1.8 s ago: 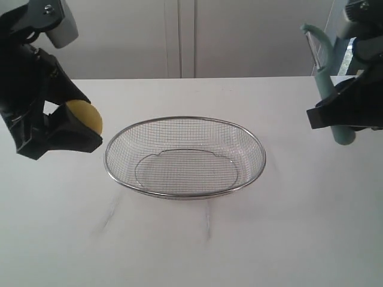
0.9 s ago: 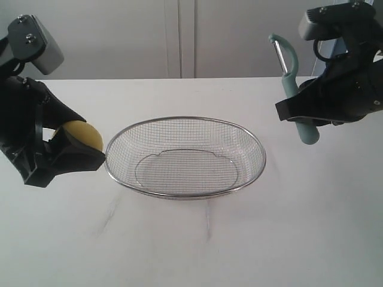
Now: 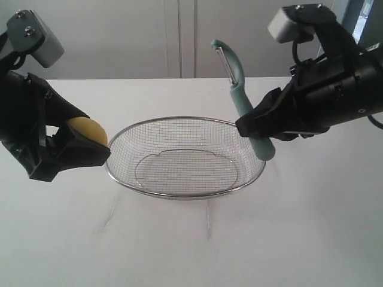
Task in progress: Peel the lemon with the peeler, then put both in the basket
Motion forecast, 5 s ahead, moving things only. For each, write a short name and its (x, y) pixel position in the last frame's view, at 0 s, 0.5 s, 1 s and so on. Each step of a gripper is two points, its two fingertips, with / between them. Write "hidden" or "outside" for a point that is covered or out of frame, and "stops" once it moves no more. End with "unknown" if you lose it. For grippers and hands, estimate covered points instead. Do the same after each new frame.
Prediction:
yellow lemon: (86, 138) (89, 136) (98, 133) (101, 131) (105, 129) (109, 134) (112, 139) (120, 144) (127, 147) (126, 142) (126, 140)
teal peeler: (244, 101) (204, 128) (195, 144) (191, 139) (187, 134) (187, 136) (189, 141) (181, 144) (172, 147) (173, 148) (174, 142)
robot's left gripper: (84, 125)/(107, 156) (87, 124)/(111, 153) (95, 120)/(120, 147) (103, 117)/(127, 142) (103, 115)/(129, 139) (105, 117)/(130, 141) (111, 125)/(136, 147) (120, 132)/(145, 150) (126, 138)/(152, 152) (125, 133)/(152, 147) (125, 131)/(151, 144)
robot's right gripper: (240, 130)/(252, 124) (205, 158)/(216, 149) (196, 174)/(206, 165) (185, 155)/(195, 144) (190, 159)/(201, 148) (191, 161)/(202, 150) (194, 168)/(205, 157) (188, 170)/(199, 159) (176, 174)/(187, 162) (177, 177)/(189, 165) (178, 170)/(189, 158)

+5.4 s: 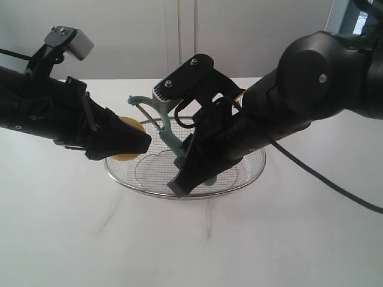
yellow lemon: (126, 139) (125, 138) (125, 137) (131, 138) (136, 136) (137, 136) (136, 131) (135, 131) (137, 133) (138, 135) (143, 141)
teal peeler: (174, 140) (176, 126) (189, 100) (210, 104) (197, 134) (180, 141) (184, 131) (182, 127) (198, 94) (226, 80) (211, 114)
robot's left gripper: (124, 130)/(151, 143) (124, 129)/(151, 142) (121, 127)/(148, 141) (135, 125)/(151, 157) (141, 122)/(158, 150) (140, 123)/(159, 147) (137, 118)/(159, 139) (136, 121)/(160, 140) (137, 122)/(160, 140) (139, 126)/(162, 144) (146, 131)/(166, 148)
robot's right gripper: (178, 169)/(190, 157) (179, 158)/(191, 146) (194, 127)/(207, 112) (214, 137)/(227, 124) (196, 162)/(207, 148) (185, 165)/(196, 151) (190, 155)/(202, 141) (185, 155)/(197, 141) (196, 124)/(210, 109) (242, 97)/(257, 82) (207, 135)/(220, 121)

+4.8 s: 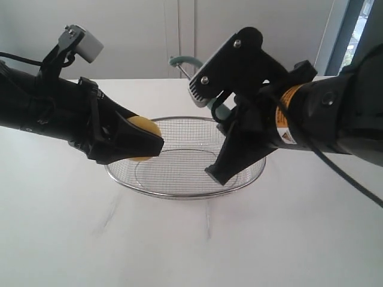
teal peeler: (220, 107) (197, 126) (190, 132) (189, 128) (214, 95) (239, 82) (224, 117) (197, 134) (188, 140) (190, 136) (188, 136)
robot's left gripper: (142, 128)/(164, 146) (148, 134)/(167, 152) (149, 133)/(169, 150) (146, 127)/(167, 144) (143, 123)/(166, 139) (144, 124)/(166, 141) (147, 127)/(168, 144) (148, 127)/(169, 144) (148, 127)/(169, 143) (147, 125)/(168, 141) (145, 123)/(168, 139)
robot's right gripper: (224, 128)/(237, 114) (196, 148)/(209, 135) (184, 166)/(196, 153) (187, 153)/(200, 139) (207, 116)/(222, 101) (256, 93)/(272, 76) (219, 144)/(230, 130) (192, 159)/(204, 144) (191, 161)/(203, 147) (189, 157)/(201, 142) (189, 159)/(201, 144)

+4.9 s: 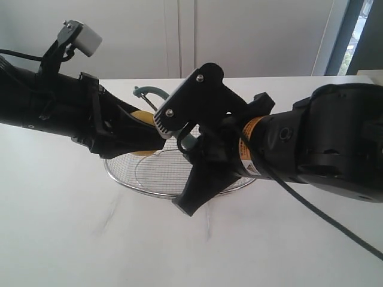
yellow lemon: (142, 133) (143, 132) (142, 133) (142, 133) (142, 135) (123, 120) (94, 106) stops
teal peeler: (187, 138) (193, 129) (208, 83) (285, 43) (311, 7) (248, 46) (209, 110) (208, 137) (207, 153) (198, 168) (196, 173)
robot's left gripper: (145, 123)/(168, 139) (144, 121)/(167, 137) (143, 122)/(166, 139) (143, 122)/(166, 139) (143, 124)/(166, 140) (127, 108)/(151, 130) (93, 89)/(121, 116) (94, 92)/(121, 119) stops
robot's right gripper: (188, 159)/(201, 144) (191, 152)/(204, 137) (204, 113)/(220, 97) (278, 76)/(299, 61) (306, 39)/(328, 26) (244, 74)/(260, 69) (209, 131)/(220, 125) (207, 157)/(218, 152) (209, 172)/(219, 167) (205, 176)/(223, 167) (200, 152)/(224, 140)

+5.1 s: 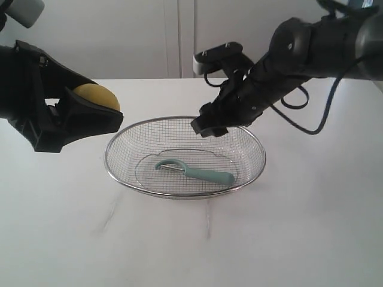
yellow lemon: (95, 108) (95, 108) (106, 106) (126, 119) (138, 142) (143, 155) (150, 170) (163, 166) (172, 167) (170, 165) (169, 165)
robot's left gripper: (94, 92)/(121, 119) (94, 92)/(121, 119) (101, 99)/(129, 122) (126, 102)/(155, 114) (134, 140)/(160, 152) (143, 144)/(168, 159) (148, 152)/(172, 166) (148, 135)/(172, 150) (129, 100)/(131, 101) (109, 101)/(111, 103) (106, 98)/(108, 100)
robot's right gripper: (200, 137)/(224, 125) (232, 67)/(234, 66) (307, 71)/(307, 71) (299, 87)/(299, 87) (295, 90)/(295, 90) stops

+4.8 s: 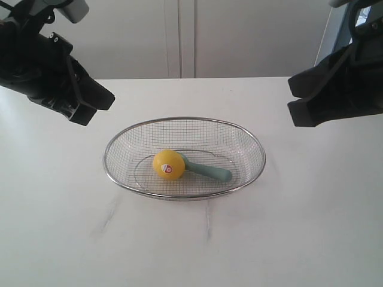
robot's left gripper: (109, 102)/(111, 103) (70, 54)/(72, 56) outside outside outside outside outside stops
robot's right gripper: (294, 88)/(294, 88) (294, 88)/(294, 88) (294, 88)/(294, 88) (294, 88)/(294, 88) (294, 88)/(294, 88) (294, 88)/(294, 88) (294, 88)/(294, 88) (294, 88)/(294, 88) (300, 82)/(300, 82) outside outside

